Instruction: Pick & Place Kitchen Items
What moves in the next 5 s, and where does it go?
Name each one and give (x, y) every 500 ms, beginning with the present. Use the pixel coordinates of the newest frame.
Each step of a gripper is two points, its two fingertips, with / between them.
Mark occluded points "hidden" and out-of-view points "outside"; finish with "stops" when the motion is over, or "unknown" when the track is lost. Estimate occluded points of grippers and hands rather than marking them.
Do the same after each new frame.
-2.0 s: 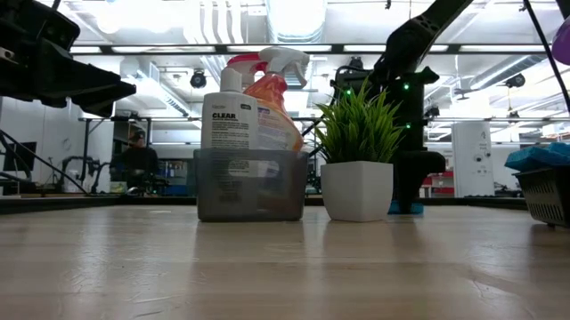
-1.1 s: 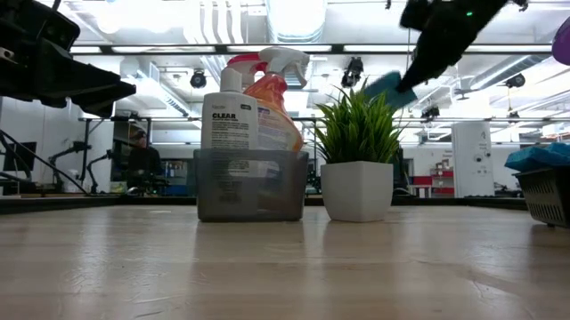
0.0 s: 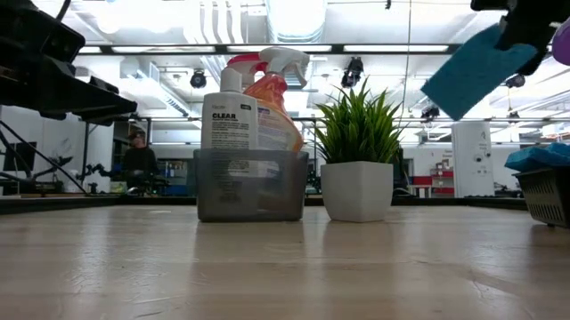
blue sponge: (477, 72) (535, 108) (559, 133) (562, 138) (566, 142) (566, 150) (566, 160) stops
robot's right gripper: (498, 52)/(498, 52) outside outside outside outside outside outside outside outside outside outside

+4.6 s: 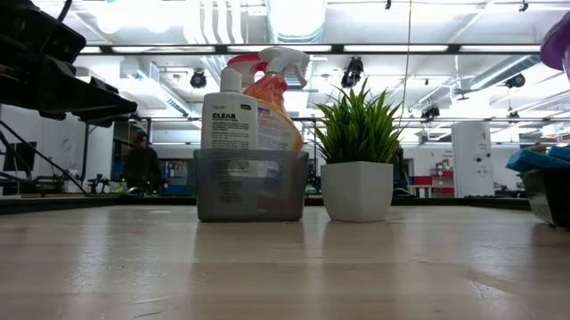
robot's left gripper: (135, 109)/(120, 105) (135, 109)/(120, 105) (129, 101)/(110, 94) (116, 55)/(90, 42) (107, 34)/(81, 17) (114, 69)/(92, 55) (117, 70)/(96, 58) (133, 78)/(118, 68) (145, 80)/(133, 69) (147, 95)/(136, 87) (148, 96)/(136, 88)
robot's right gripper: outside outside outside outside outside outside outside/(530, 18) (467, 65)/(443, 77) (447, 93)/(432, 105) (444, 110)/(428, 120) (444, 75)/(430, 89)

